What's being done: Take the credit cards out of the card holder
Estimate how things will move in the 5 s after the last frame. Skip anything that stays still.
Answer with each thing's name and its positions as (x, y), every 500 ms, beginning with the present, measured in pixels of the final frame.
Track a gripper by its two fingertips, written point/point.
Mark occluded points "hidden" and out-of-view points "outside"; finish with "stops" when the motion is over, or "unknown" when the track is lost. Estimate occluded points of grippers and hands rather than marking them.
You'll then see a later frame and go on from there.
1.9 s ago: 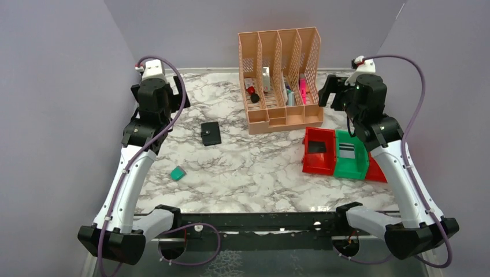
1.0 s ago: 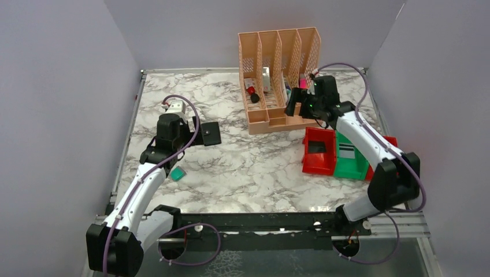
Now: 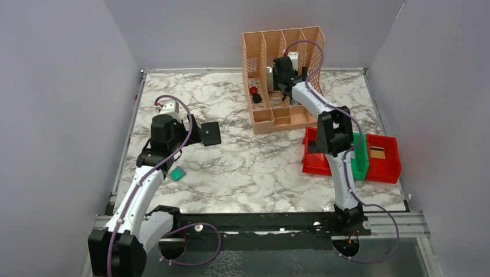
peach mesh desk organizer: (285, 80) (298, 78) (298, 78) (298, 77) (297, 75) stops
red bin with black card: (319, 152) (319, 152) (319, 152) (319, 152) (319, 152) (315, 151) (308, 150) (292, 148) (265, 142) (248, 138) (248, 138)
green bin with grey card: (351, 155) (351, 155) (351, 155) (351, 155) (351, 155) (346, 155) (339, 154) (324, 151) (296, 145) (279, 141) (279, 141)
red bin with gold card: (383, 158) (383, 158) (383, 158) (383, 158) (383, 158) (378, 158) (371, 157) (355, 154) (327, 147) (310, 143) (310, 143)
robot's left gripper: (179, 133)/(201, 129) (181, 133)/(202, 130) (181, 133)/(202, 130) (181, 133)/(202, 129) (181, 133)/(202, 129) (183, 133)/(203, 130) (183, 133)/(204, 130) (183, 133)/(203, 130) (183, 133)/(203, 130) (185, 137)/(205, 132) (197, 132)/(214, 126)
robot's right gripper: (283, 84)/(302, 85) (296, 85)/(315, 87) (281, 115)/(297, 116) (266, 127)/(280, 129) (269, 120)/(285, 121) (323, 129)/(343, 137) (313, 139)/(332, 145) (290, 140)/(307, 143) (256, 131)/(273, 134) (250, 129)/(268, 130) (271, 139)/(289, 139)

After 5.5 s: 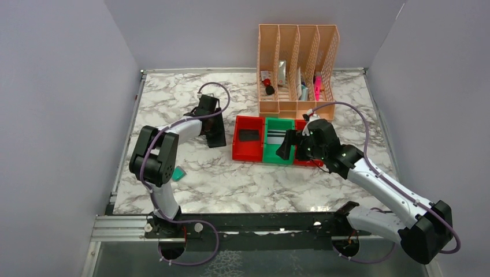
black card holder: (216, 135) (218, 152) (220, 175) (239, 193) (241, 194) (243, 195) (246, 194) (247, 195) (248, 195) (250, 195) (258, 192)
robot's left gripper: (209, 131)/(221, 129) (209, 149)/(220, 147) (212, 170)/(222, 168) (230, 193)/(244, 193) (226, 191)/(240, 191) (230, 194)/(241, 195) (236, 193)/(243, 194) (237, 194)/(244, 195) (239, 194)/(246, 195) (240, 188)/(253, 192) (249, 185)/(258, 189)
robot's right gripper: (277, 152)/(296, 152) (280, 161)/(298, 161) (279, 168)/(296, 169) (278, 182)/(291, 183) (272, 186)/(283, 186) (257, 197)/(268, 196) (252, 194)/(260, 193) (250, 193)/(257, 192) (253, 194)/(256, 194) (258, 192)/(260, 192) (267, 189)/(268, 189)

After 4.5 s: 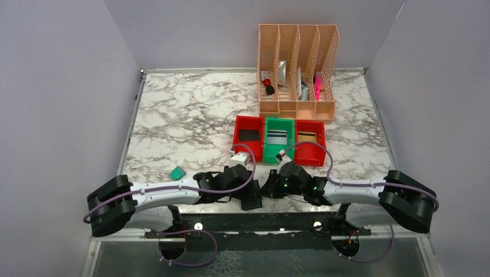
black card holder: (250, 195) (258, 192) (260, 191) (260, 191) (259, 189) (256, 188) (247, 184) (251, 189) (255, 193) stops
robot's left gripper: (240, 188)/(253, 192) (249, 185)/(258, 189) (248, 188)/(259, 194) (253, 188)/(259, 191) (251, 185)/(257, 188) (248, 184)/(253, 186) (240, 182)/(246, 184) (250, 189)/(255, 191) (246, 187)/(257, 193) (250, 183)/(258, 188) (253, 187)/(258, 190)
robot's right gripper: (259, 192)/(260, 192) (267, 189)/(268, 189) (269, 189)/(270, 189) (269, 189)/(270, 190) (268, 187)/(269, 187) (268, 186)/(268, 186) (269, 189)/(272, 190) (260, 189)/(267, 190) (262, 190)/(262, 190) stops

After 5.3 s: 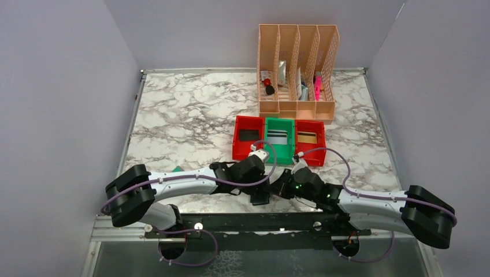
red bin with black card: (248, 138) (248, 138) (248, 138) (247, 139) (242, 140) (238, 138) stops
green bin with grey card: (279, 141) (279, 141) (279, 141) (278, 141) (273, 139) (269, 138) stops
red bin with gold card: (310, 143) (310, 143) (310, 143) (309, 142) (303, 138) stops
robot's left gripper: (255, 187)/(256, 188) (245, 186)/(252, 190) (243, 184)/(254, 189) (238, 173)/(255, 179) (236, 163)/(252, 168) (234, 161)/(250, 166) (235, 166)/(253, 171) (243, 185)/(257, 190) (244, 183)/(255, 185) (248, 187)/(254, 189) (250, 189)/(251, 189)
robot's right gripper: (266, 188)/(267, 188) (268, 187)/(275, 188) (291, 148)/(311, 153) (307, 139)/(325, 147) (300, 133)/(318, 140) (302, 132)/(319, 139) (292, 161)/(303, 166) (279, 180)/(290, 183) (275, 181)/(285, 183) (274, 182)/(284, 185) (272, 184)/(282, 186)

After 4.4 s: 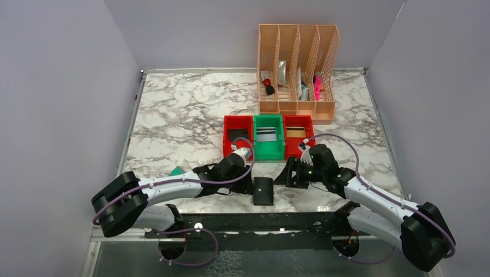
robot's left gripper: (248, 187)/(254, 189) (250, 189)/(252, 190) (250, 186)/(251, 186) (252, 181)/(252, 181) (254, 181)/(255, 182) (240, 185)/(240, 185) (234, 185)/(235, 185) (232, 185)/(232, 185) stops
robot's right gripper: (274, 182)/(285, 185) (272, 183)/(283, 185) (270, 186)/(280, 188) (273, 178)/(283, 182) (275, 176)/(286, 180) (270, 181)/(278, 184) (255, 188)/(264, 188) (246, 189)/(257, 186) (256, 179)/(272, 177) (254, 182)/(271, 181) (247, 183)/(261, 181)

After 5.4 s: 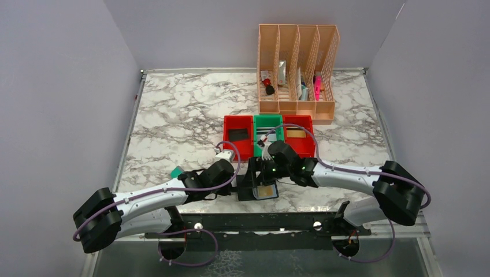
robot's left gripper: (231, 187)/(231, 187) (231, 186)/(231, 187) (228, 181)/(236, 182) (247, 174)/(251, 175) (245, 186)/(246, 186) (249, 187)/(250, 187) (253, 187)/(256, 188) (250, 191)/(253, 191) (248, 191)/(251, 191) (252, 192)/(253, 192) (248, 190)/(248, 190)
robot's right gripper: (240, 186)/(252, 184) (239, 192)/(249, 191) (246, 193)/(250, 193) (250, 193)/(254, 193) (249, 188)/(256, 189) (264, 174)/(273, 174) (265, 181)/(271, 181) (262, 186)/(266, 186) stops

